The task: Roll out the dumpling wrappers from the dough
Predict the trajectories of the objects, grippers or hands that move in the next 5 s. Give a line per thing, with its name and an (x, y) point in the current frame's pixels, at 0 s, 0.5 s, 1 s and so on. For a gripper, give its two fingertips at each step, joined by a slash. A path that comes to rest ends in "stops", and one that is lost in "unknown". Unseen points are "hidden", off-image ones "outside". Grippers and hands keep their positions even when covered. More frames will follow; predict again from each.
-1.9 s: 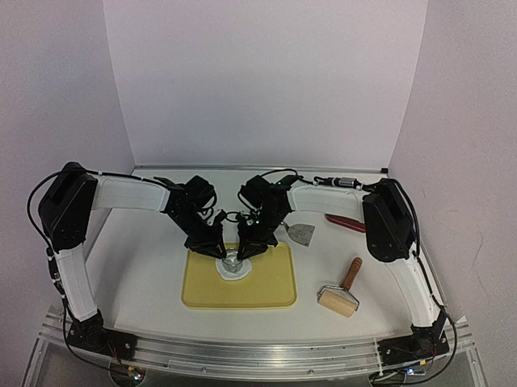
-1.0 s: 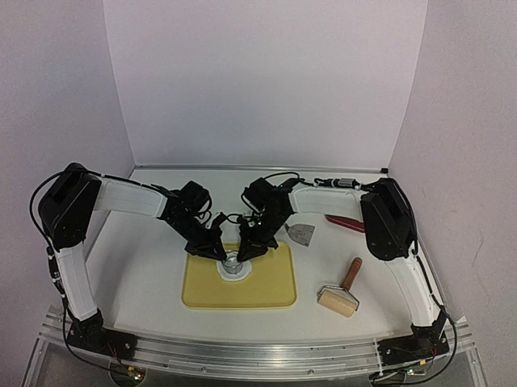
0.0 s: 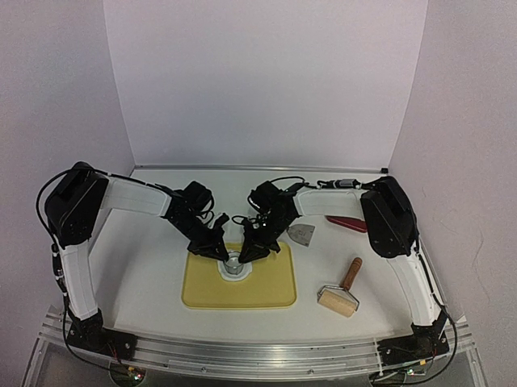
yellow tray: (239, 276) (244, 275) (251, 273) (254, 273) (254, 273) (254, 273) (254, 273) (254, 273) (248, 275) stops
white dough: (234, 266) (240, 264) (246, 262) (250, 262) (250, 262) (250, 262) (249, 263) (246, 264) (237, 265) (228, 267) (233, 267)
metal ring cutter: (233, 263) (239, 261) (246, 259) (249, 258) (250, 259) (250, 259) (250, 259) (249, 260) (242, 262) stops
left gripper: (226, 261)/(229, 259) (231, 260)/(233, 258) (219, 246)/(238, 244) (219, 255)/(232, 251) (229, 258)/(238, 256) (235, 260)/(240, 258) (234, 260)/(236, 259) (226, 262)/(229, 260) (212, 265)/(215, 263) (196, 270)/(198, 267) (182, 281)/(191, 277)
right gripper: (239, 262)/(242, 263) (246, 260)/(248, 262) (254, 258)/(257, 260) (256, 257)/(259, 260) (257, 257)/(260, 260) (256, 257)/(260, 259) (255, 257)/(259, 259) (253, 258)/(257, 260) (246, 260)/(250, 263) stops

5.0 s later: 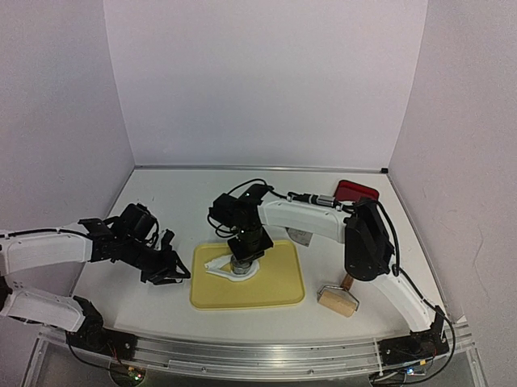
yellow tray: (247, 275) (247, 275) (247, 275) (247, 275) (247, 275) (247, 275) (251, 277) (255, 279) (261, 282) (266, 284) (268, 285)
white dough: (233, 267) (234, 267) (234, 267) (235, 267) (236, 268) (237, 268) (241, 271) (244, 275) (247, 281) (250, 285) (248, 286)
metal ring cutter: (241, 264) (241, 264) (241, 264) (241, 263) (242, 263) (242, 264) (244, 265) (247, 268) (251, 272) (254, 274) (256, 275)
left gripper: (182, 281)/(191, 277) (195, 269)/(207, 266) (208, 257)/(224, 256) (219, 259)/(229, 257) (228, 260)/(232, 258) (224, 266)/(231, 262) (227, 272)/(232, 268) (230, 281)/(233, 277) (228, 296)/(233, 289) (231, 309)/(238, 301) (222, 307)/(228, 302)
right gripper: (245, 260)/(249, 263) (246, 260)/(250, 263) (246, 260)/(250, 263) (247, 260)/(251, 263) (248, 260)/(251, 263) (248, 260)/(252, 264) (250, 261)/(254, 265) (253, 263)/(257, 267) (256, 267)/(260, 270) (258, 268)/(263, 272) (262, 270)/(266, 273)

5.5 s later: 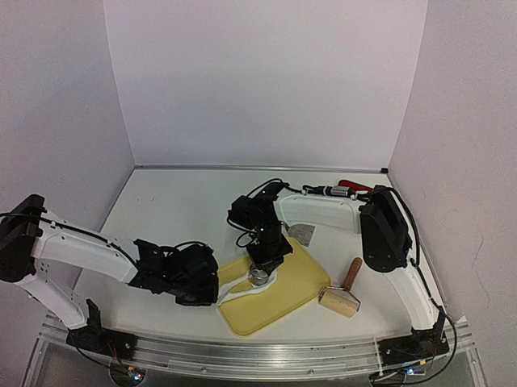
yellow tray: (271, 285) (267, 278) stops
white dough: (246, 286) (243, 278) stops
metal ring cutter: (258, 275) (258, 267) (258, 263) stops
left gripper: (212, 305)/(217, 302) (216, 286)/(224, 282) (217, 258)/(229, 256) (223, 251)/(235, 250) (235, 257)/(243, 256) (246, 262)/(252, 263) (250, 262)/(255, 263) (249, 262)/(253, 261) (247, 262)/(258, 257) (247, 263)/(258, 256) (259, 257)/(267, 252)
right gripper: (265, 271)/(269, 274) (264, 263)/(268, 266) (260, 258)/(268, 259) (260, 257)/(272, 257) (264, 256)/(276, 257) (267, 255)/(281, 256) (268, 257)/(282, 259) (267, 259)/(280, 262) stops

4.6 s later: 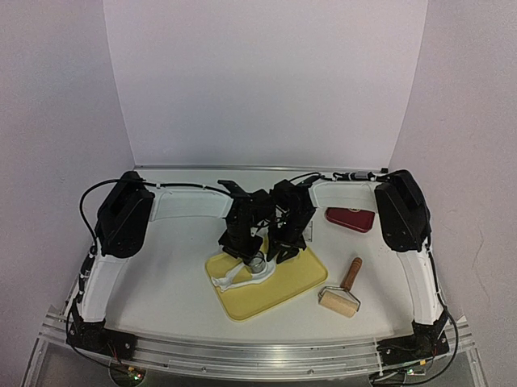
white dough: (243, 274) (244, 276) (243, 277) (243, 277) (243, 277) (243, 277) (243, 277) (243, 277) (243, 277) (249, 278) (256, 275)
metal ring cutter: (255, 262) (254, 265) (254, 266) (254, 266) (254, 266) (255, 266) (255, 266) (256, 266) (256, 267) (262, 270) (265, 270)
left gripper: (246, 264)/(258, 256) (263, 256)/(270, 252) (259, 264)/(267, 259) (259, 266)/(268, 262) (259, 268)/(269, 265) (259, 269)/(269, 266) (258, 269)/(268, 266) (258, 270)/(267, 266) (258, 271)/(267, 267) (265, 275)/(274, 270) (268, 276)/(277, 271)
right gripper: (267, 261)/(277, 263) (267, 260)/(276, 263) (266, 263)/(271, 264) (266, 262)/(271, 264) (267, 262)/(272, 264) (267, 261)/(273, 263) (267, 261)/(273, 263) (268, 261)/(273, 263) (270, 262)/(274, 264) (278, 266)/(282, 267) (285, 267)/(288, 269)

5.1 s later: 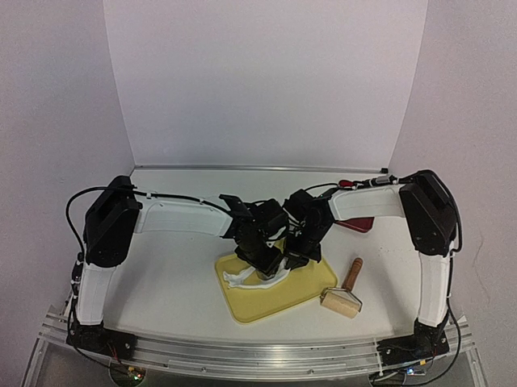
white dough: (257, 275) (266, 271) (275, 267) (280, 266) (281, 265) (279, 265) (278, 266) (275, 268) (274, 269) (272, 271) (271, 274)
right gripper: (286, 267)/(289, 269) (297, 266)/(300, 268) (308, 265)/(311, 268) (318, 263)/(321, 265) (311, 262)/(317, 267) (286, 265)/(298, 274) (276, 271)/(286, 280) (272, 277)/(279, 285) (271, 281)/(274, 286) (272, 287)/(275, 291) (271, 292)/(274, 295)

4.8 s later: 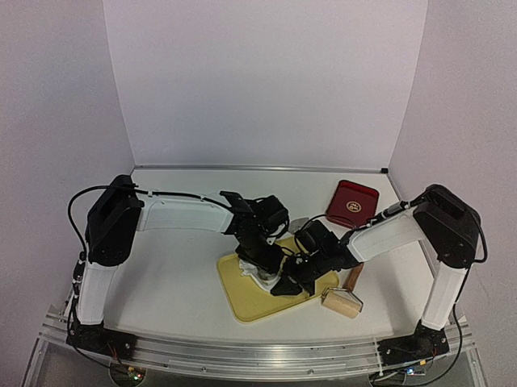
metal ring cutter: (267, 271) (267, 272) (268, 274) (267, 274) (269, 278) (271, 280) (271, 280) (271, 280) (274, 270) (282, 260) (297, 252)
left gripper: (270, 274)/(278, 270) (270, 276)/(278, 272) (273, 281)/(280, 276) (272, 281)/(280, 275) (273, 281)/(282, 276) (256, 269)/(271, 267) (220, 246)/(248, 246) (228, 255)/(253, 255) (235, 261)/(257, 261) (244, 266)/(261, 266) (259, 274)/(265, 273)
right gripper: (271, 291)/(274, 295) (271, 293)/(275, 296) (276, 302)/(279, 306) (270, 294)/(283, 306) (281, 270)/(297, 282) (284, 257)/(302, 265) (273, 267)/(287, 269) (276, 272)/(283, 275) (281, 266)/(285, 269) (290, 255)/(293, 259) (303, 247)/(307, 250)

